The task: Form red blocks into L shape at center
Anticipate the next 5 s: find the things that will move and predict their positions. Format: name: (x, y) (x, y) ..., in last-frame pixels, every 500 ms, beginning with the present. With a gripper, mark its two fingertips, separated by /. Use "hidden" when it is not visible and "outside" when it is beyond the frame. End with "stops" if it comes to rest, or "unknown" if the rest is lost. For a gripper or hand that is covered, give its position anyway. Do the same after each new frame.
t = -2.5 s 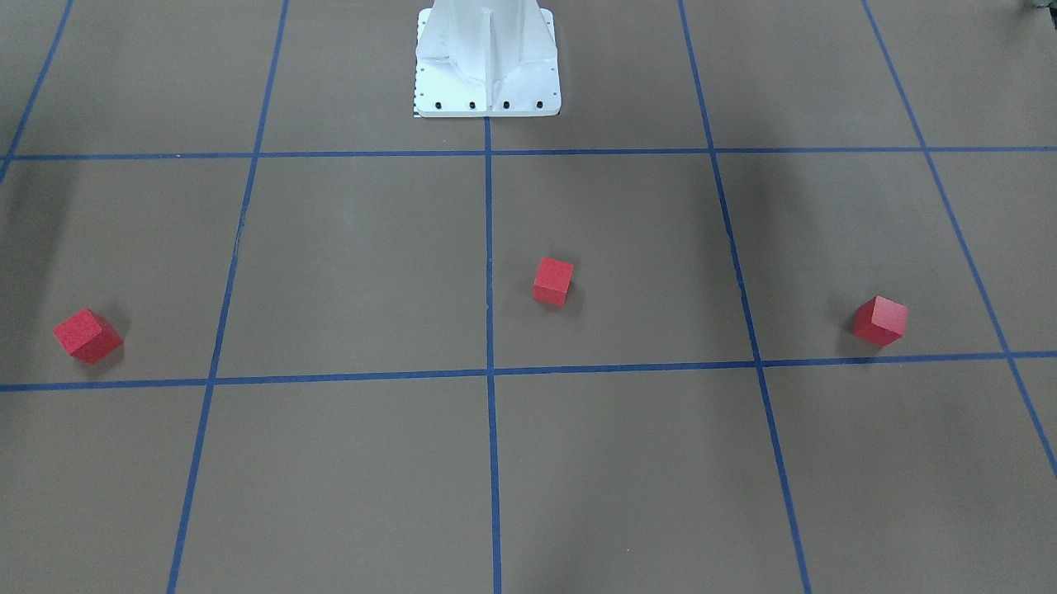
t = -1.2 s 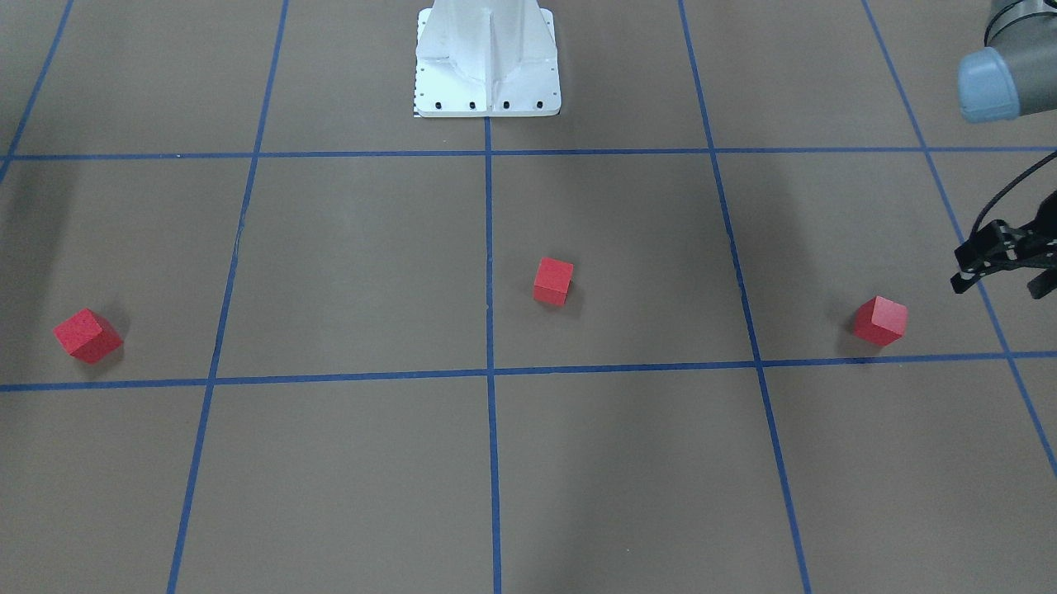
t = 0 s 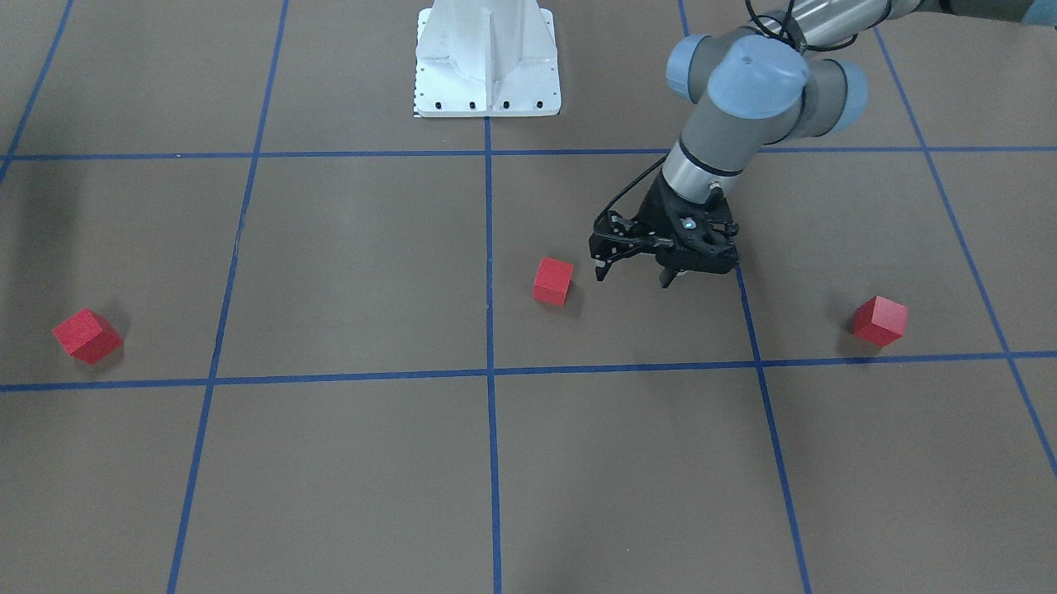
red block: (553, 282) (553, 282) (553, 282) (553, 282) (535, 303) (516, 324) (497, 345) (493, 342) (491, 336) stops
robot's left gripper: (614, 287)/(555, 279) (590, 290)/(533, 279) (581, 286)/(527, 276) (578, 284)/(529, 275) (561, 285)/(529, 280) (532, 316)/(498, 315) (513, 339)/(479, 341) (512, 337)/(478, 339) (509, 331)/(476, 332) (507, 331)/(473, 332) (523, 333)/(462, 335)

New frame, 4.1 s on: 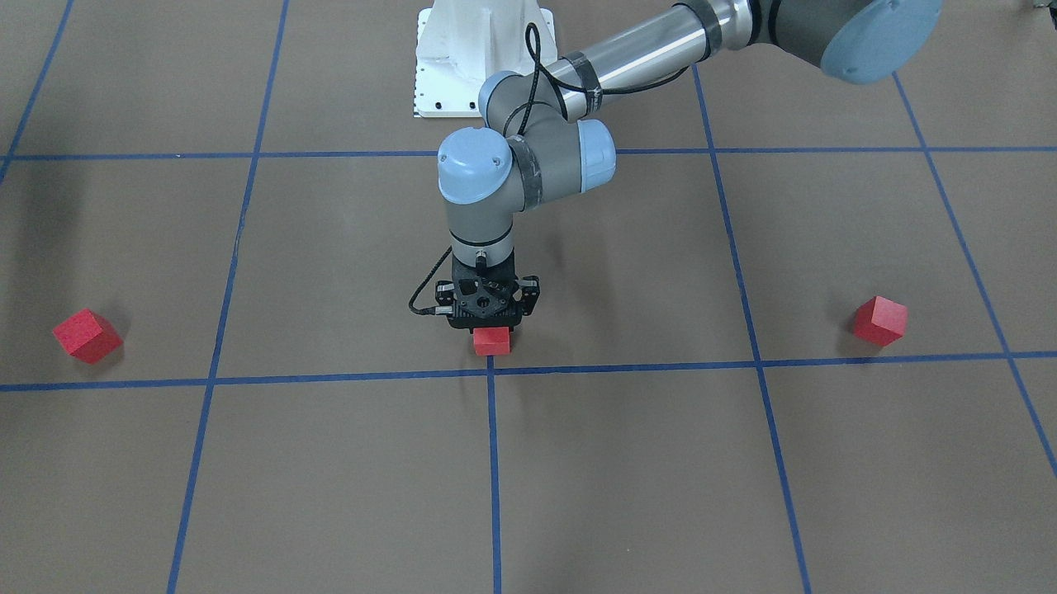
red block: (88, 337) (88, 337) (88, 337) (88, 337) (88, 337) (88, 337) (88, 337) (88, 337) (122, 311) (203, 266) (377, 235)
robot's left gripper: (509, 330)/(476, 332) (512, 331)/(468, 332) (531, 334)/(468, 337) (671, 319)/(596, 317) (847, 295)/(769, 288) (864, 291)/(787, 284) (864, 294)/(787, 285) (863, 294)/(786, 285) (866, 292)/(790, 284) (935, 287)/(859, 276) (971, 282)/(895, 271)
robot's right gripper: outside outside outside outside (78, 299)/(12, 338) (96, 326)/(34, 366) (105, 322)/(45, 361) (111, 317)/(55, 352) (119, 315)/(84, 335) (221, 246)/(182, 265) (425, 200)/(389, 214)

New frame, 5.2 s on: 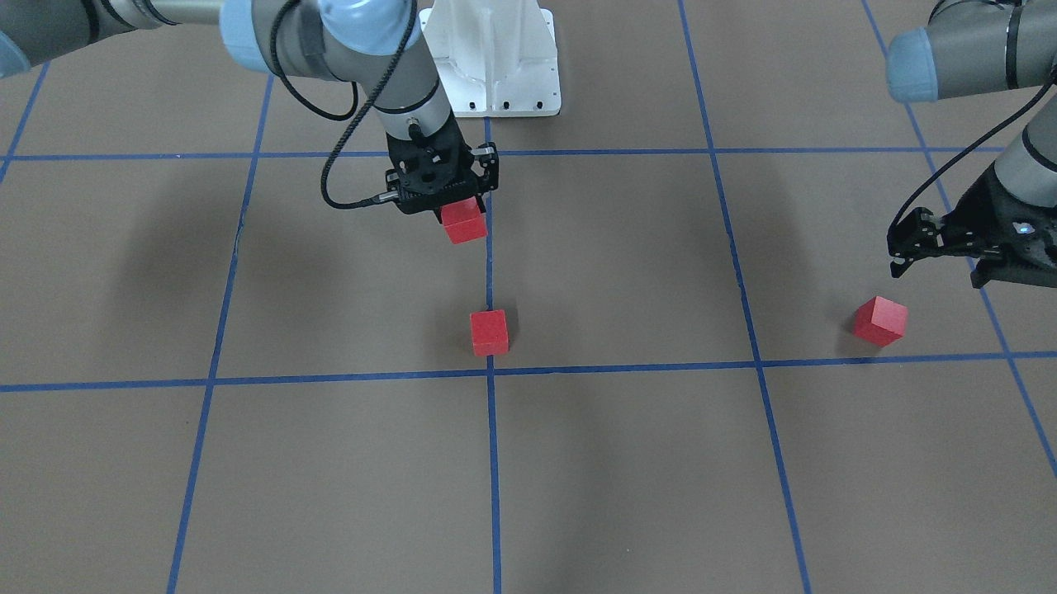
red block: (462, 219) (470, 246) (477, 272) (483, 293) (484, 299) stops
robot's left gripper: (972, 281)/(897, 272) (971, 283)/(896, 273) (970, 286)/(894, 276) (972, 287)/(897, 277) (975, 287)/(899, 278) (976, 287)/(900, 278) (976, 288)/(901, 279) (976, 288)/(901, 279) (975, 290)/(903, 286) (953, 313)/(890, 305) (913, 319)/(852, 305)
robot's right gripper: (483, 212)/(447, 221) (504, 258)/(469, 262) (501, 279)/(467, 281) (499, 288)/(466, 290) (502, 293)/(468, 295) (502, 295)/(468, 298) (499, 301)/(465, 303) (515, 299)/(458, 303) (514, 308)/(451, 312) (455, 313)/(388, 315) (388, 317)/(319, 319)

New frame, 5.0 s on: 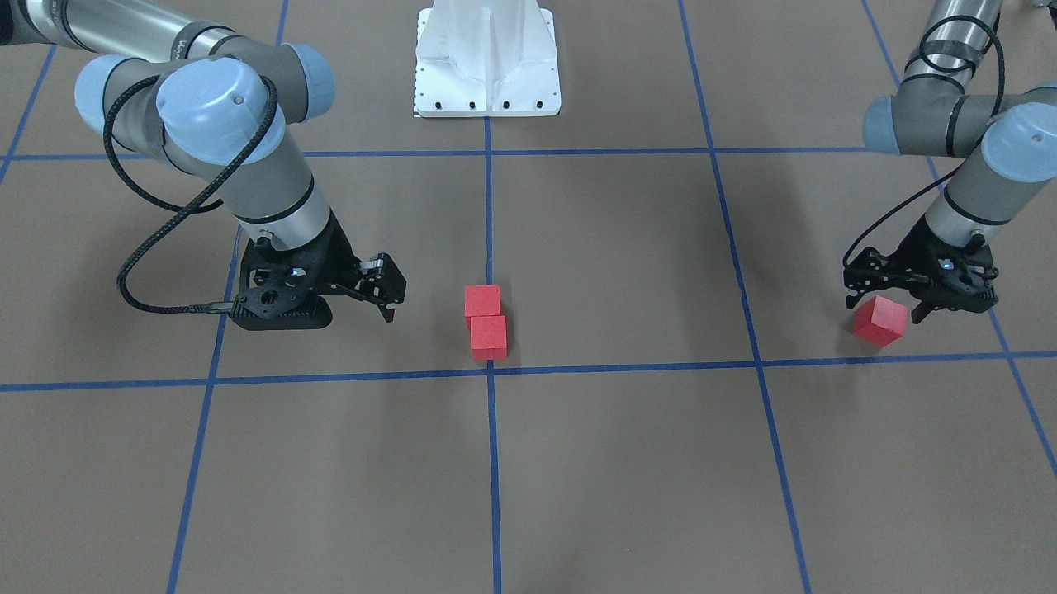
red block: (879, 320) (879, 320) (879, 321) (880, 322) (882, 328) (885, 336) (805, 327) (700, 311) (640, 316) (590, 326) (543, 335)
robot's left gripper: (913, 319)/(852, 305) (919, 317)/(860, 299) (917, 322)/(858, 305) (914, 331)/(857, 314) (897, 332)/(863, 322) (893, 347)/(860, 348) (807, 349)/(784, 368) (687, 304)/(671, 331) (594, 296)/(584, 326) (559, 318)/(552, 351) (551, 323)/(546, 356)
robot's right gripper: (389, 317)/(319, 319) (386, 317)/(316, 319) (387, 316)/(317, 319) (387, 316)/(318, 319) (390, 314)/(320, 317) (358, 298)/(286, 304) (306, 280)/(234, 291) (217, 271)/(145, 290) (162, 271)/(88, 293) stops

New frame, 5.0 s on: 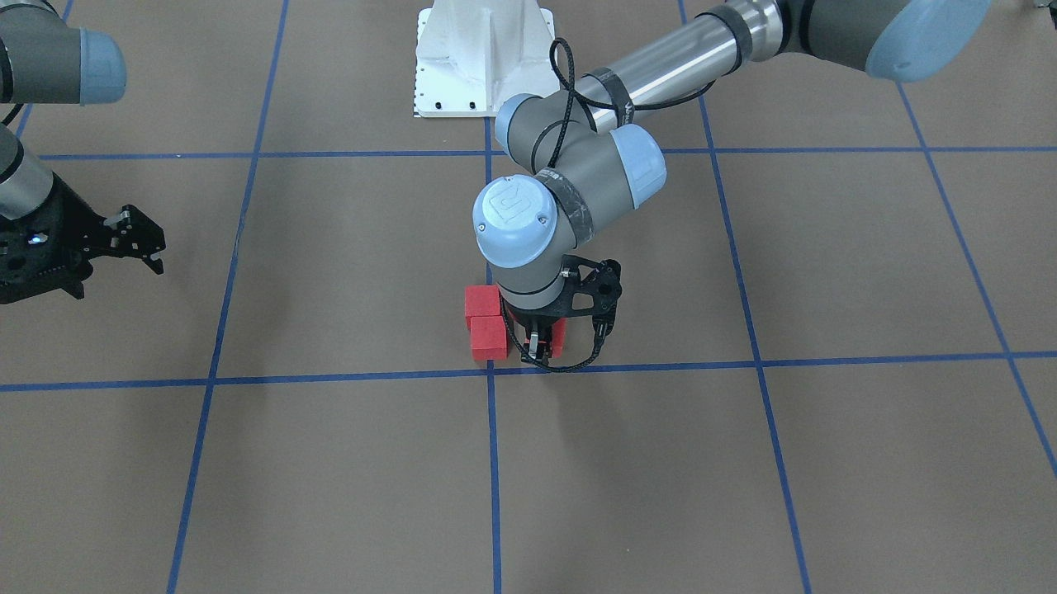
red block: (543, 335) (536, 336) (529, 337) stops
robot's left gripper: (552, 323)/(547, 355) (536, 332)/(531, 364) (533, 329)/(527, 361) (528, 326)/(522, 357) (529, 325)/(522, 357) (531, 313)/(520, 367) (545, 297)/(527, 353) (646, 283)/(613, 331) (818, 278)/(761, 306) (1023, 281)/(949, 291) outside
robot's right gripper: (158, 270)/(84, 293) (153, 271)/(78, 293) (151, 271)/(76, 293) (150, 272)/(75, 294) (149, 273)/(74, 294) (148, 273)/(72, 295) (144, 271)/(68, 293) (135, 277)/(58, 298) (122, 290)/(43, 310) (25, 309)/outside outside

